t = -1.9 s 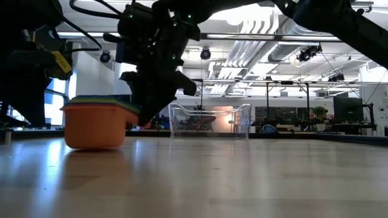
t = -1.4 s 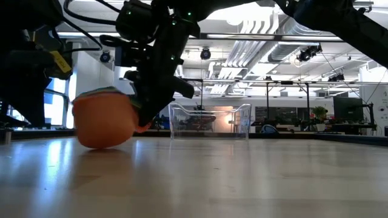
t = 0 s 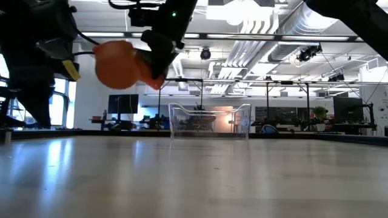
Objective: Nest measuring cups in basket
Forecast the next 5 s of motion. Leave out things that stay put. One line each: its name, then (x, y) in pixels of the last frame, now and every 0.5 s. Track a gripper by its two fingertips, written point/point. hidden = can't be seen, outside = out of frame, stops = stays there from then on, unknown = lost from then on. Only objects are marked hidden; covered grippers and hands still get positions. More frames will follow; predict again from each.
stack of nested measuring cups: (123, 64) (149, 64) (179, 64) (194, 79) (195, 102) (195, 117) (194, 120) stops
robot's left gripper: (47, 127)/(47, 127) (70, 123)/(71, 122) (91, 115)/(93, 113) (95, 114)/(98, 113) (98, 113)/(100, 112) stops
robot's right gripper: (153, 79)/(154, 78) (174, 71)/(175, 70) (198, 66)/(198, 65) (222, 77)/(222, 76) (216, 103)/(216, 102) (213, 108)/(213, 107) (211, 112)/(211, 110) (211, 112)/(210, 111) (209, 113)/(209, 111) stops

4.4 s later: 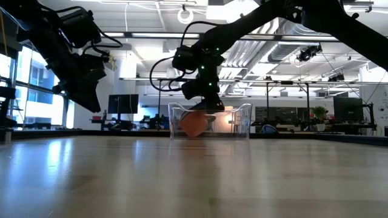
robot's left gripper: (97, 111)/(100, 111) (97, 111)/(100, 111) (97, 111)/(100, 111) (97, 111)/(100, 111) (97, 111)/(99, 111) (97, 111)/(99, 111) (110, 98)/(112, 96) (116, 70)/(116, 66) (110, 69)/(109, 65) (110, 70)/(110, 67) (110, 74)/(110, 70)
robot's right gripper: (210, 110)/(209, 108) (209, 111)/(208, 109) (209, 111)/(208, 109) (210, 113)/(209, 108) (212, 114)/(210, 109) (210, 107)/(209, 103) (182, 76)/(186, 77) (160, 23)/(165, 29) (179, 4)/(183, 8) outside (273, 20)/(273, 26)

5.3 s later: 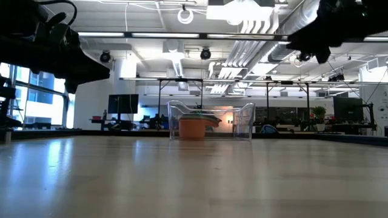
robot's right gripper: (285, 38)/(284, 45) (294, 62)/(293, 68) (295, 69)/(293, 76) stops

